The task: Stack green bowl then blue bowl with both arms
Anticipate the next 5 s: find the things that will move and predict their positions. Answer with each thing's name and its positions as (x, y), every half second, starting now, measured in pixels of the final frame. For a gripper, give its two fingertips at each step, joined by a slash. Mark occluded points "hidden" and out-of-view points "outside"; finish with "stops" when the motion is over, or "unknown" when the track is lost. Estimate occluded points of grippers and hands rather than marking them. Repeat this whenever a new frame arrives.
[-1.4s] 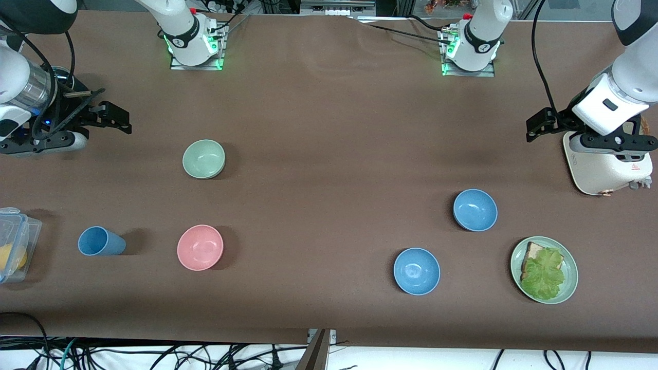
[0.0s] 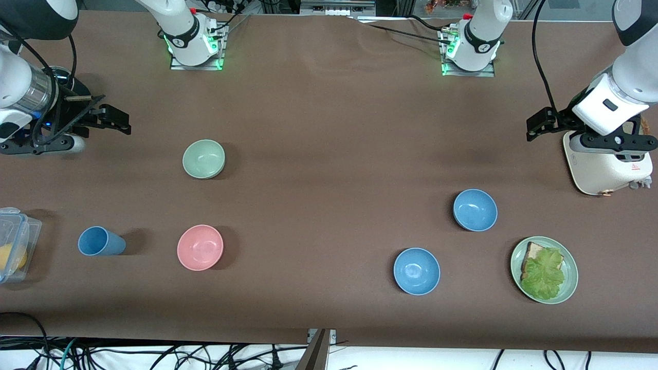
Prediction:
green bowl: (204, 159) (204, 159) (204, 159) (204, 159) (204, 159) (215, 161) (248, 168) (305, 176) (319, 179) stops
robot's left gripper: (529, 137)/(569, 140) (530, 137)/(569, 140) (530, 137)/(569, 140) (530, 137)/(569, 140) (530, 137)/(569, 140) (530, 137)/(569, 140) (530, 137)/(570, 140) (531, 137)/(570, 140) (531, 137)/(570, 140) (531, 137)/(570, 140) (515, 136)/(551, 138)
robot's right gripper: (90, 134)/(128, 131) (94, 136)/(131, 133) (131, 155)/(162, 154) (158, 153)/(184, 153) (170, 160)/(193, 159) (190, 163)/(193, 163) (223, 166)/(225, 166) (293, 169)/(295, 170) (298, 175)/(306, 177) (254, 178)/(281, 187) (161, 166)/(194, 171)

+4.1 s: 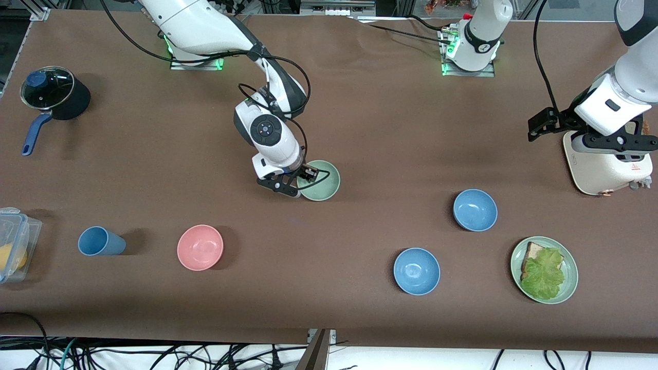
blue bowl: (475, 210) (475, 210) (475, 210) (475, 210) (475, 210) (475, 210) (475, 210) (457, 204) (395, 182) (335, 173) (319, 177)
robot's left gripper: (531, 137)/(570, 140) (530, 137)/(570, 139) (510, 147)/(545, 150) (513, 139)/(551, 143) (504, 192)/(536, 198) (487, 210)/(514, 217) (489, 214)/(498, 217) (485, 212)/(486, 213) (408, 188)/(410, 189) (352, 174)/(354, 174) (337, 179)/(339, 179)
robot's right gripper: (296, 175)/(308, 179) (230, 177)/(259, 186) (144, 158)/(179, 162) (110, 139)/(146, 140) (94, 132)/(132, 131) (91, 132)/(129, 131) (77, 129)/(117, 129) stops

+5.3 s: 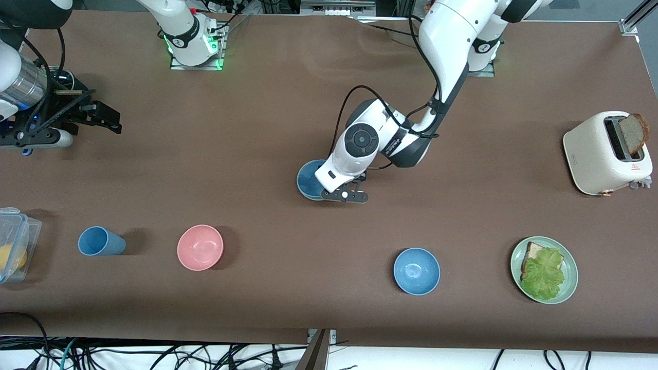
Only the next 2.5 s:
robot's left gripper: (331, 179)/(342, 180) (339, 181)/(369, 182) (430, 163)/(467, 161) (533, 147)/(572, 148) (525, 127)/(565, 130) (524, 125)/(564, 127)

